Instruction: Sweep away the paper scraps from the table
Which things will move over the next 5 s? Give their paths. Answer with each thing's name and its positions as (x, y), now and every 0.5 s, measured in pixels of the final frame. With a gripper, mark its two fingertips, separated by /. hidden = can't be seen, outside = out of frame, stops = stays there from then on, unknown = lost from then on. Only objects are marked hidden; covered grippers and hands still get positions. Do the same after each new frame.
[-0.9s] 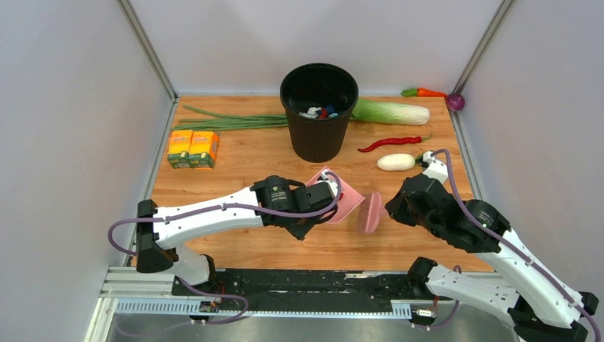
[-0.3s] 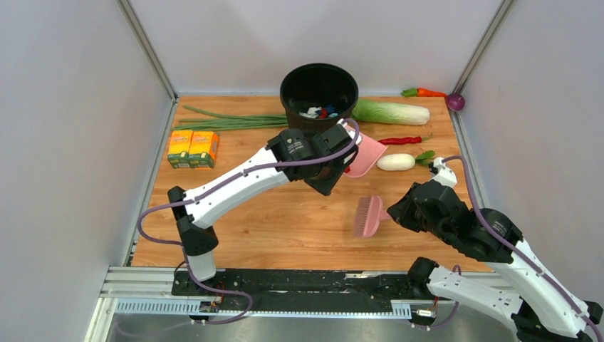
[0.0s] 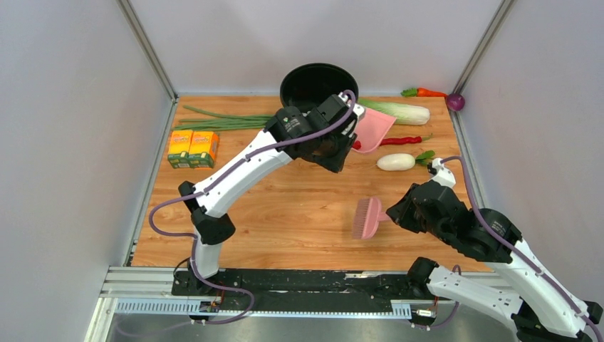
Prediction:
pink dustpan: (368, 130) (353, 104) (352, 67) (344, 57) (332, 52) (317, 64) (294, 86) (257, 157) (250, 194) (251, 205) (252, 210)
pink hand brush: (371, 218) (368, 221) (367, 223) (370, 226) (371, 227) (373, 225) (377, 221) (385, 205) (386, 201) stops
red paper scrap: (357, 145) (343, 115) (343, 83) (338, 76) (331, 77) (327, 96) (324, 113) stops
robot's left gripper: (333, 164)/(341, 168) (333, 137)/(340, 137) (345, 108)/(351, 106) (351, 100)/(353, 95) (342, 78)/(341, 73) (340, 83)/(340, 78) (292, 131)/(297, 128) (243, 204)/(250, 203) (237, 233)/(244, 232) (239, 234)/(246, 233) (242, 240)/(249, 239)
robot's right gripper: (389, 211)/(390, 211) (387, 214)/(389, 214) (388, 216)/(389, 216) (391, 218)/(392, 219) (392, 220)/(394, 221) (392, 222)/(393, 223) (398, 216)/(400, 216) (407, 204)/(408, 204) (401, 202)/(402, 203) (405, 197)/(406, 199) (405, 203)/(406, 204)

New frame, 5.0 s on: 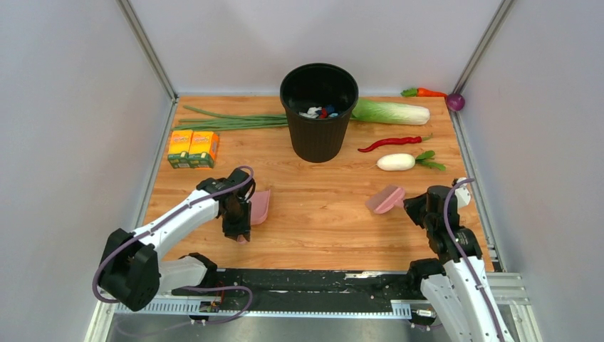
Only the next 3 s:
robot's left gripper: (241, 240)/(248, 239) (247, 242)/(254, 240) (245, 245)/(264, 241) (241, 230)/(262, 226) (215, 199)/(238, 195) (195, 184)/(219, 179) (183, 191)/(207, 184)
robot's right gripper: (406, 201)/(407, 203) (400, 212)/(401, 214) (392, 218)/(399, 235) (391, 204)/(405, 228) (403, 176)/(424, 194) (419, 168)/(443, 183) (408, 177)/(430, 189)

